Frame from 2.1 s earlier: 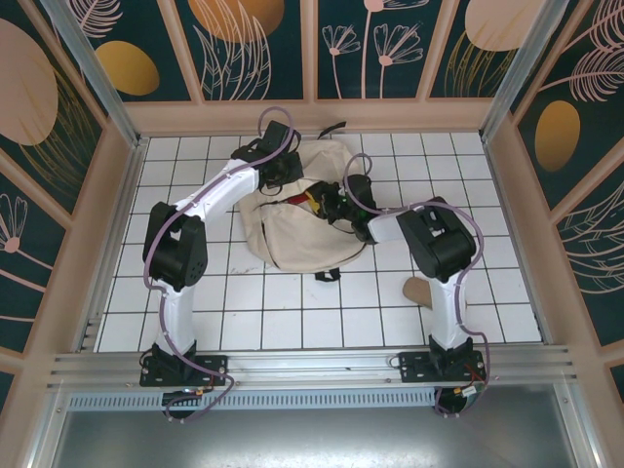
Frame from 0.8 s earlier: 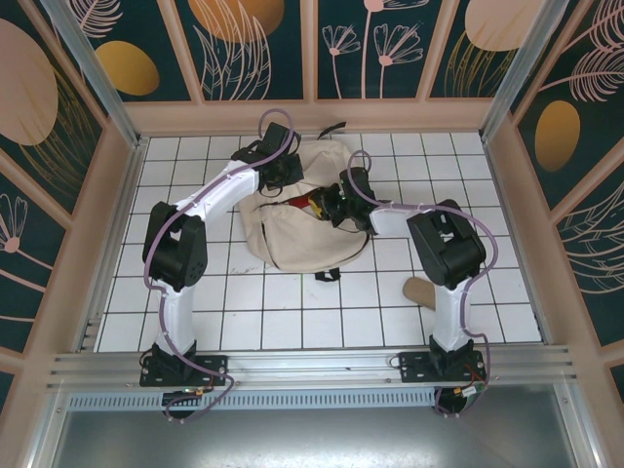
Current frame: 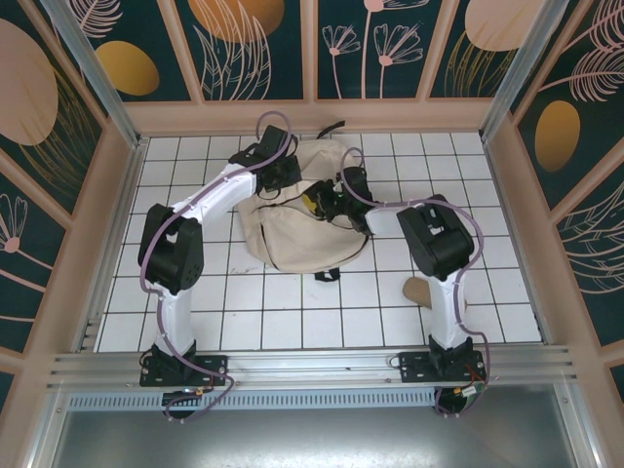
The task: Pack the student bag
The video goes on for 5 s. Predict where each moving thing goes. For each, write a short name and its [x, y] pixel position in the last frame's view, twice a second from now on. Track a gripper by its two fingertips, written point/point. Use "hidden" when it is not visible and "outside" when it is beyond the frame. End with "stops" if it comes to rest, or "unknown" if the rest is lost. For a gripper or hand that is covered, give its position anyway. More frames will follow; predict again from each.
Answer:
brown glasses case: [435, 296] [435, 296] [435, 296] [433, 296] [418, 289] [391, 274] [393, 276] [392, 275] [386, 272] [386, 273] [378, 259]
robot's left gripper: [291, 176]/[291, 176] [288, 182]/[288, 182] [287, 182]/[287, 182] [276, 184]/[293, 179] [298, 200]/[316, 195] [339, 240]/[356, 236] [346, 255]/[363, 252] [351, 266]/[367, 263] [356, 277]/[372, 271] [369, 272]/[378, 267] [368, 266]/[376, 263]
robot's right gripper: [301, 193]/[304, 200] [363, 209]/[379, 222] [427, 257]/[449, 274] [444, 274]/[460, 299] [429, 268]/[443, 293] [399, 250]/[414, 273] [406, 253]/[424, 272] [405, 264]/[423, 282] [399, 259]/[417, 276] [396, 262]/[413, 280] [401, 248]/[418, 268]

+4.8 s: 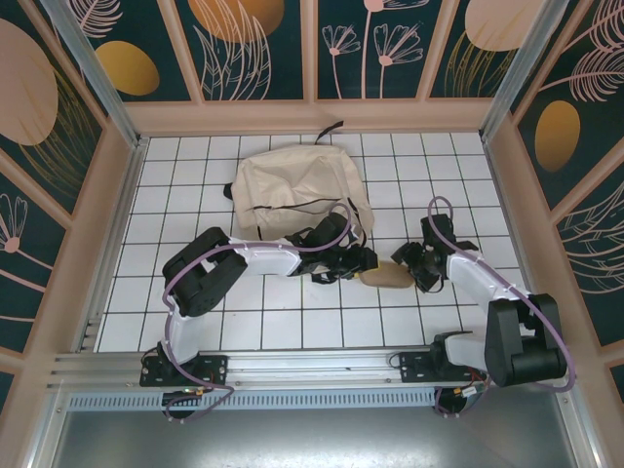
brown glasses case: [385, 274] [369, 236] [341, 184] [339, 181] [339, 176] [340, 185] [350, 206] [358, 217] [352, 218] [339, 220] [324, 221]
robot's left gripper: [370, 271]/[378, 267] [354, 235]/[361, 231] [323, 186]/[328, 181] [321, 183]/[324, 175] [319, 182]/[322, 174] [309, 183]/[321, 166] [276, 178]/[306, 176] [290, 192]/[313, 191] [287, 194]/[301, 191] [292, 191]/[299, 189] [293, 182]/[293, 182]
robot's right gripper: [397, 261]/[414, 280] [400, 212]/[416, 232] [361, 180]/[364, 199] [340, 166]/[338, 180] [335, 166]/[333, 180] [335, 178]/[336, 186] [350, 205]/[353, 212] [354, 213]/[358, 220] [348, 217]/[352, 224] [338, 218]/[342, 225] [318, 221]/[322, 227]

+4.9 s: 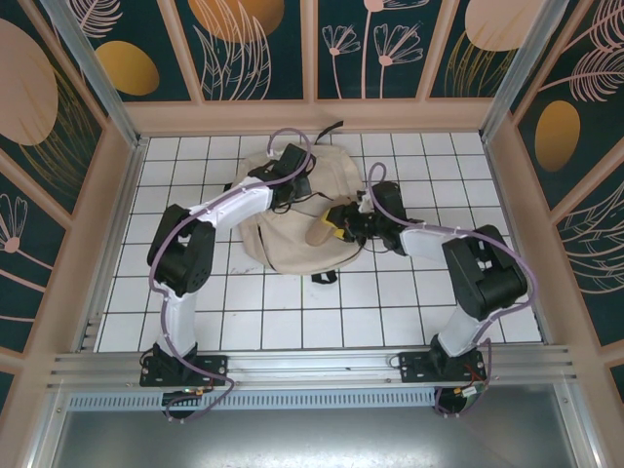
brown glasses case: [329, 221] [305, 218] [308, 209] [311, 202] [311, 203] [309, 203] [310, 200] [310, 197] [309, 194] [310, 198] [311, 200]
robot's right gripper: [324, 220]/[328, 226] [301, 218]/[306, 224] [305, 204]/[309, 210] [309, 186]/[313, 200] [318, 188]/[323, 206] [317, 198]/[320, 207] [316, 203]/[319, 212] [316, 188]/[319, 196] [313, 180]/[316, 192] [317, 190]/[321, 203] [313, 198]/[316, 205]

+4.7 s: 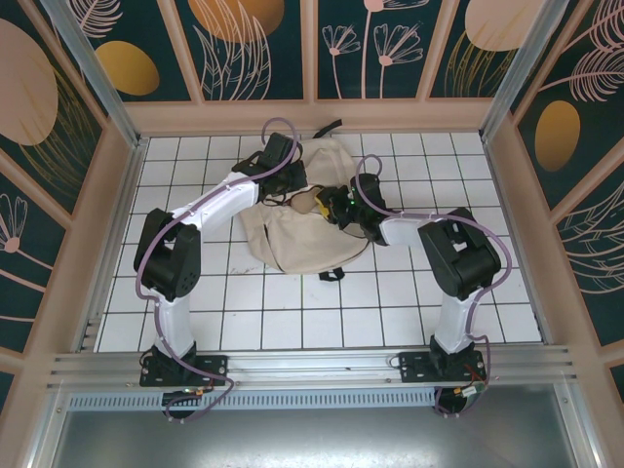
robot's left gripper: [298, 179]/[298, 179] [298, 180]/[298, 180] [297, 179]/[297, 179] [278, 174]/[300, 166] [213, 213]/[234, 196] [219, 234]/[236, 215] [220, 233]/[237, 214] [220, 231]/[237, 212] [220, 230]/[238, 211] [240, 217]/[250, 207] [264, 206]/[270, 199]
robot's right gripper: [317, 198]/[320, 206] [312, 195]/[314, 200] [307, 188]/[307, 190] [320, 199]/[325, 209] [291, 178]/[306, 179] [264, 200]/[276, 192] [263, 208]/[275, 197] [269, 206]/[278, 197] [278, 194]/[278, 194] [277, 186]/[277, 185] [278, 189]/[278, 189]

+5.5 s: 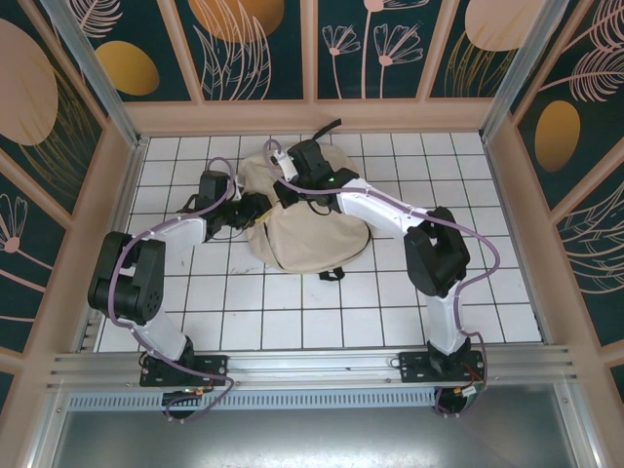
robot's left gripper: [267, 211]/[272, 206] [275, 213]/[279, 208] [276, 213]/[281, 208] [280, 207]/[281, 206] [275, 207]/[275, 207] [267, 213]/[267, 213] [267, 213]/[268, 213] [268, 214]/[268, 214] [265, 212]/[265, 212] [261, 219]/[263, 217] [269, 210]/[277, 202]
robot's right gripper: [278, 188]/[278, 188] [277, 189]/[277, 189] [278, 188]/[278, 188] [276, 189]/[276, 189] [302, 183]/[302, 183] [330, 174]/[334, 174] [287, 196]/[301, 197] [285, 193]/[289, 194] [308, 193]/[308, 193] [311, 185]/[311, 185] [284, 199]/[284, 199]

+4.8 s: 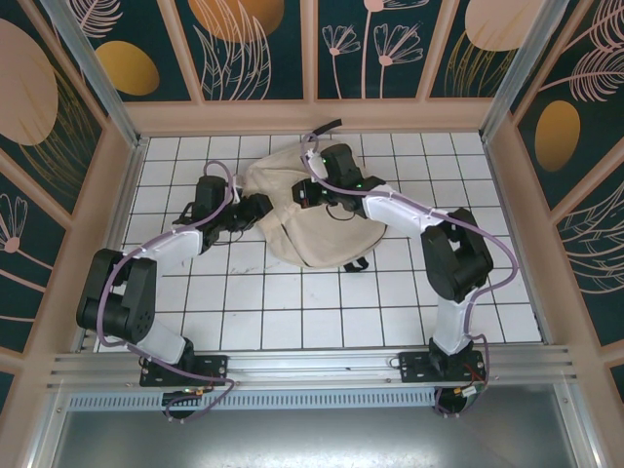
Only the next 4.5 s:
robot's left gripper: [265, 212]/[273, 205] [272, 216]/[279, 204] [276, 218]/[282, 206] [278, 217]/[282, 213] [280, 216]/[280, 216] [274, 220]/[274, 220] stops
robot's right gripper: [292, 194]/[292, 194] [279, 199]/[279, 199] [283, 197]/[283, 197] [287, 195]/[287, 195] [296, 190]/[296, 190] [317, 178]/[317, 178] [302, 185]/[310, 187] [289, 199]/[299, 203] [293, 200]/[303, 206] [287, 203]/[295, 208]

